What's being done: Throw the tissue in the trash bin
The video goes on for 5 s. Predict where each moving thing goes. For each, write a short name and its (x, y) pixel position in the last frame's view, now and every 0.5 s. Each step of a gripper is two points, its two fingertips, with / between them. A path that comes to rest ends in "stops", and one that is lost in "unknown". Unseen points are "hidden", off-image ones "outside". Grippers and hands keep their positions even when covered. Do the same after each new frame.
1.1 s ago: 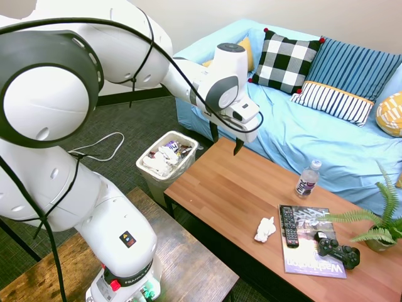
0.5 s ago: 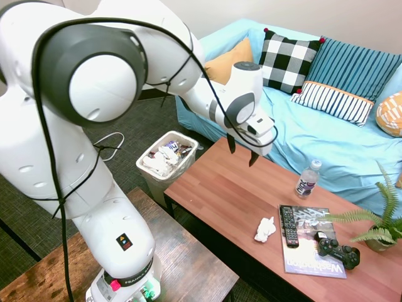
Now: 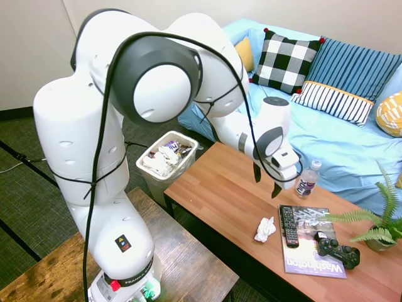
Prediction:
crumpled white tissue: (265, 230) (265, 230) (265, 230) (265, 230) (261, 229) (258, 228) (259, 214) (243, 165) (201, 131) (174, 131) (172, 138)
robot gripper: (258, 182)/(273, 198) (261, 202)/(276, 218) (261, 212)/(274, 227) (261, 221)/(272, 235) (259, 221)/(266, 227) (259, 221)/(261, 224) (260, 206)/(261, 209) (244, 157)/(245, 160) (199, 125)/(201, 127) (172, 125)/(174, 127) (167, 126)/(171, 129)

